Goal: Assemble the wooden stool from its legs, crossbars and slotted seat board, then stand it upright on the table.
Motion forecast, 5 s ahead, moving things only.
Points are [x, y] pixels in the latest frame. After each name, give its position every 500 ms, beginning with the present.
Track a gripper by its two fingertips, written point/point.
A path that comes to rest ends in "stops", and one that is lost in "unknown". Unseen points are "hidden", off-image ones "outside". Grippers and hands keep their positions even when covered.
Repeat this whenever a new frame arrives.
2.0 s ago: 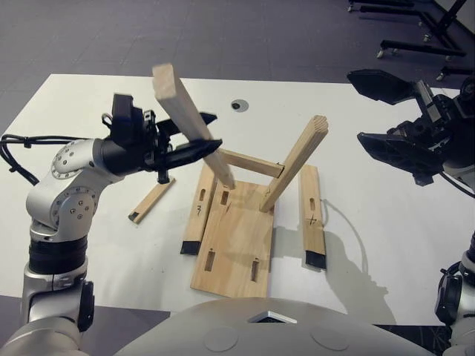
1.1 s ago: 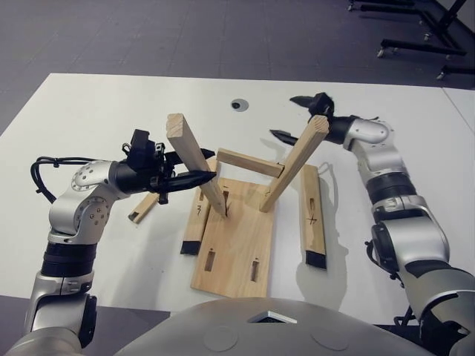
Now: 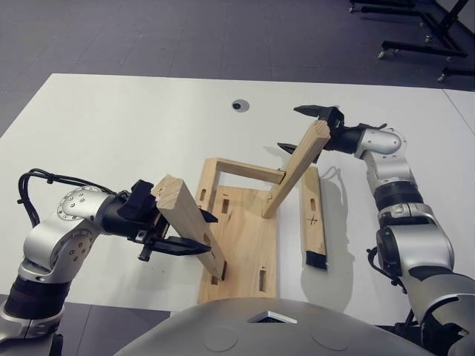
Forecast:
slotted wooden seat board: [240, 245] [240, 245] [240, 245] [247, 239] [247, 237] [235, 245] stops
wooden leg marked 1: [191, 225] [185, 208] [182, 171] [194, 169] [197, 169] [187, 173] stops
wooden leg marked 2: [296, 168] [296, 168] [296, 168] [303, 164] [301, 164] [284, 169] [278, 171] [279, 171] [282, 172] [287, 175] [287, 176]
short wooden crossbar: [251, 171] [251, 171] [251, 171] [257, 167] [255, 168] [239, 173] [233, 175] [234, 175] [236, 176] [239, 179] [238, 181]
left gripper: [218, 220]/[212, 248] [215, 202]/[208, 233] [201, 162]/[201, 184] [212, 161]/[212, 183] [215, 162]/[214, 184] [206, 167]/[203, 188] stops
right gripper: [293, 109]/[277, 144] [292, 116]/[275, 151] [308, 95]/[285, 130] [310, 66]/[284, 108] [298, 46]/[275, 95] [267, 37]/[255, 96] [240, 59]/[242, 115] [218, 101]/[234, 147] [207, 128]/[231, 169] [213, 131]/[237, 175] [215, 130]/[236, 174]

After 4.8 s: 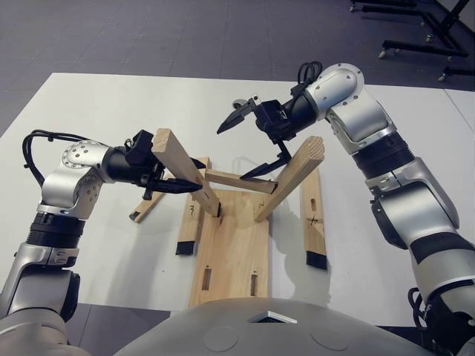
wooden leg marked 1: [186, 172] [182, 173] [181, 173] [183, 172] [190, 173] [192, 173] [197, 173] [199, 174] [198, 175] stops
left gripper: [206, 166]/[203, 187] [201, 168]/[198, 188] [200, 168]/[197, 188] [203, 168]/[200, 188] [210, 169]/[207, 189] [212, 169]/[209, 190] [217, 170]/[214, 190] [219, 171]/[216, 191] [217, 173]/[215, 193] stops
right gripper: [217, 133]/[240, 178] [213, 125]/[229, 169] [209, 134]/[227, 175] [213, 133]/[232, 177] [221, 134]/[239, 179] [220, 135]/[239, 180] [220, 136]/[239, 181] [242, 131]/[257, 174] [297, 117]/[299, 156] [336, 107]/[330, 143] [315, 113]/[315, 152]

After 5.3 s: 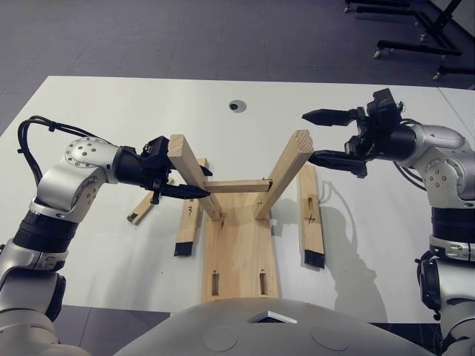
slotted wooden seat board: [239, 248] [239, 248] [226, 247] [226, 246] [226, 246] [225, 245] [226, 246] [234, 248] stops
wooden leg marked 1: [194, 176] [194, 175] [183, 171] [186, 171] [186, 170] [186, 169] [190, 169] [196, 171] stops
wooden leg marked 2: [284, 174] [284, 174] [274, 173] [275, 174] [275, 174] [275, 174] [276, 175] [285, 175] stops
short wooden crossbar: [235, 186] [235, 185] [226, 183] [228, 183] [228, 182] [228, 181] [231, 183] [238, 184] stops
left gripper: [213, 174]/[211, 194] [213, 174]/[211, 193] [208, 177]/[205, 208] [203, 165]/[204, 199] [201, 117]/[212, 150] [199, 68]/[219, 101] [201, 66]/[224, 98] [207, 67]/[230, 97] [136, 109]/[166, 124] [113, 155]/[142, 162] [134, 194]/[155, 201]
right gripper: [302, 116]/[306, 157] [302, 115]/[306, 157] [293, 113]/[298, 156] [304, 98]/[302, 142] [291, 53]/[284, 105] [279, 9]/[266, 68] [255, 78]/[241, 137] [305, 18]/[292, 71] [360, 75]/[337, 95] [376, 109]/[352, 112] [367, 106]/[347, 106]

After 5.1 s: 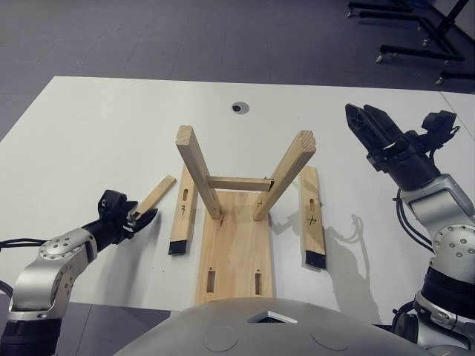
short wooden crossbar: [152, 199] [159, 202] [125, 90] [207, 59] [274, 33] [276, 33] [276, 33] [279, 28] [340, 48] [357, 144] [342, 190]
left gripper: [138, 202]/[158, 209] [146, 208]/[157, 214] [108, 111]/[125, 115] [183, 73]/[197, 88] [242, 43]/[255, 67] [245, 43]/[258, 66] [243, 40]/[258, 68] [226, 33]/[254, 80] [153, 11]/[216, 51] [64, 0]/[156, 16] [42, 0]/[139, 7]
right gripper: [365, 105]/[347, 105] [368, 96]/[351, 95] [394, 45]/[384, 44] [350, 20]/[331, 20] [314, 0]/[290, 0] [309, 0]/[298, 0] [314, 0]/[303, 0] [324, 0]/[313, 0] [365, 24]/[356, 24] [363, 123]/[356, 124] [346, 173]/[340, 172]

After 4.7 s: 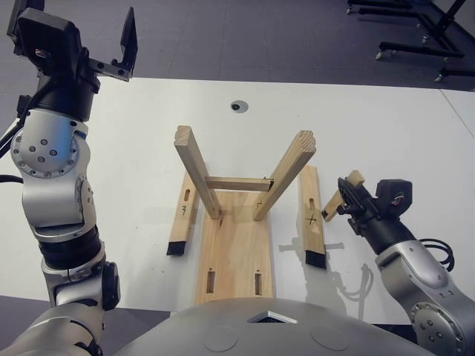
wooden leg marked 4: [312, 217] [311, 217] [310, 217] [311, 215] [311, 217] [312, 219] [314, 219] [317, 216] [323, 209] [329, 201] [324, 199]
short wooden crossbar: [342, 196] [342, 186] [335, 192] [334, 189] [333, 190] [333, 191] [334, 192] [336, 190] [340, 183] [344, 176] [335, 173]
left gripper: [36, 0]/[132, 7] [46, 0]/[144, 7] [62, 0]/[160, 4] [71, 0]/[168, 0] [75, 0]/[173, 0] [74, 0]/[172, 5] [72, 0]/[169, 11] [72, 0]/[168, 12] [73, 0]/[169, 6] [73, 0]/[170, 0] [61, 0]/[160, 0]
right gripper: [345, 179]/[339, 179] [346, 169]/[340, 168] [341, 175]/[336, 174] [342, 172]/[336, 171] [340, 174]/[335, 173] [340, 176]/[335, 175] [340, 176]/[335, 175] [341, 174]/[336, 173] [345, 168]/[339, 167] [349, 162]/[343, 161] [338, 159]/[332, 158]

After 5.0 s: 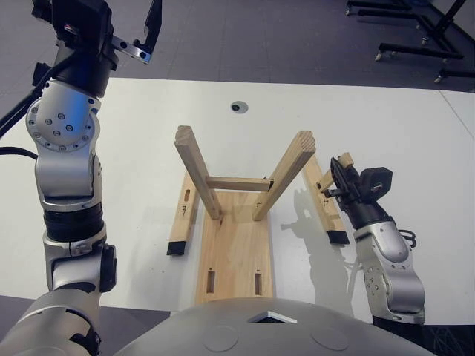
short wooden crossbar: [335, 173] [330, 174] [328, 169] [329, 170] [329, 170] [327, 172] [325, 171] [324, 169] stops
left gripper: [61, 0]/[160, 0] [59, 0]/[157, 0] [57, 0]/[156, 0] [53, 0]/[153, 0] [46, 0]/[146, 0] [48, 0]/[148, 0] [51, 0]/[151, 0] [55, 0]/[154, 0] [59, 0]/[157, 0] [48, 0]/[144, 8] [37, 0]/[131, 15]
right gripper: [338, 159]/[332, 158] [332, 159]/[327, 159] [328, 155]/[322, 155] [327, 173]/[314, 174] [345, 141]/[320, 143] [375, 61]/[341, 67] [373, 46]/[336, 53] [349, 75]/[315, 80] [324, 105]/[295, 108] [328, 145]/[300, 149] [331, 186]/[306, 191]

